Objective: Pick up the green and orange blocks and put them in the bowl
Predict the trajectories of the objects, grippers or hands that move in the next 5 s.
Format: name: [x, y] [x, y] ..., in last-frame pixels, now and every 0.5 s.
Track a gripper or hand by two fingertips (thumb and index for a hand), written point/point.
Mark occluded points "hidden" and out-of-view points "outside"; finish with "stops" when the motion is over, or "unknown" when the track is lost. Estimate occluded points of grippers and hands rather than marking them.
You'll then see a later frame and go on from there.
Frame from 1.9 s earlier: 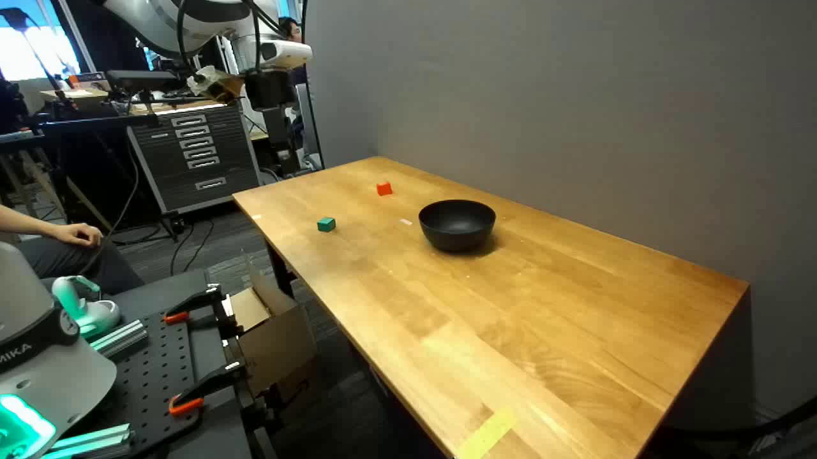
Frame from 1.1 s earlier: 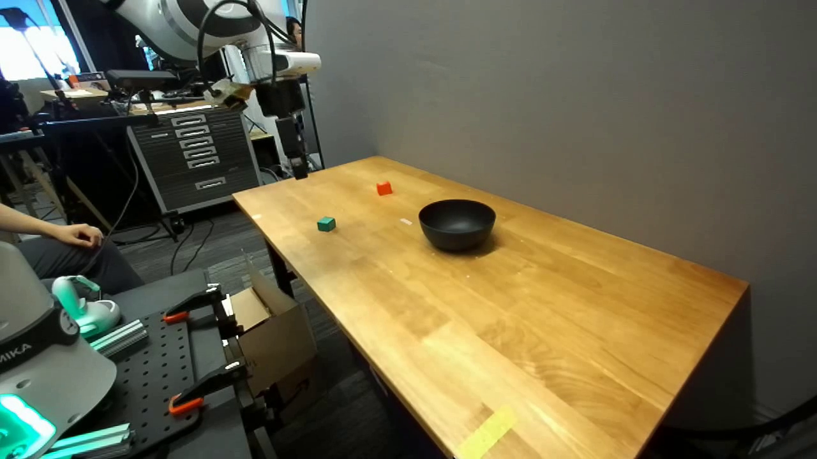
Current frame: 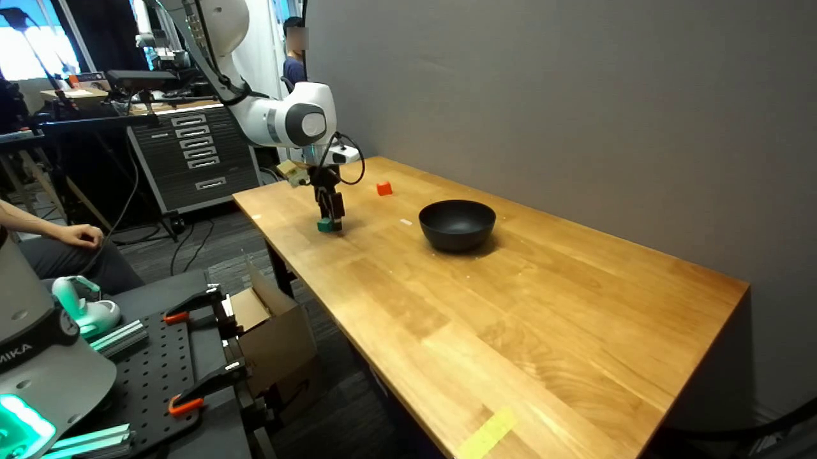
green block: [327, 224] [327, 224] [324, 226] [339, 222] [363, 204] [398, 184] [432, 207] [449, 227] hidden hidden hidden
black bowl: [457, 224] [457, 224] [457, 224] [457, 224] [457, 224] [457, 224] [457, 224] [444, 219] [426, 212] stops
gripper: [338, 229]/[326, 219] [334, 230]/[324, 220] [327, 232]/[319, 222] [334, 228]/[328, 225] [367, 208]/[363, 209] [401, 181]/[398, 186] [438, 203]/[435, 206] [435, 203]/[428, 203] [397, 179]/[388, 173] [392, 184]/[382, 176] [392, 195]/[381, 184]

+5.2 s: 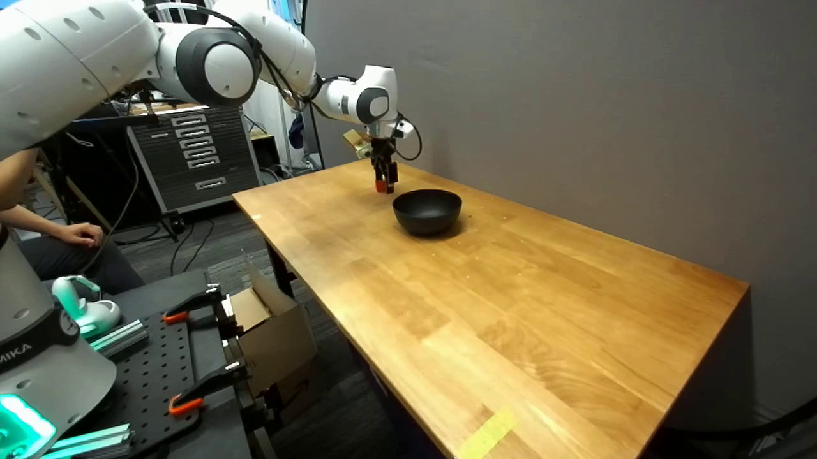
orange block: [383, 186] [383, 186] [384, 187] [385, 187] [395, 187] [416, 179] [417, 156] [419, 173] [428, 214] stops
human hand: [94, 244]/[103, 238] [94, 244]/[103, 238] [92, 242]/[102, 239] [88, 239]/[99, 240] [87, 238]/[98, 240] [87, 238]/[97, 241] [84, 239]/[94, 243] [81, 240]/[92, 244] [80, 240]/[92, 244] [64, 250]/[76, 251] [34, 264]/[47, 269]
gripper: [390, 192]/[380, 181] [382, 179]/[371, 167] [383, 192]/[373, 181] [386, 192]/[379, 187] [394, 189]/[389, 187] [419, 181]/[415, 181] [421, 151]/[422, 155] [400, 152]/[403, 160] [398, 157]/[402, 167] [368, 144]/[367, 147] [337, 135]/[335, 132]

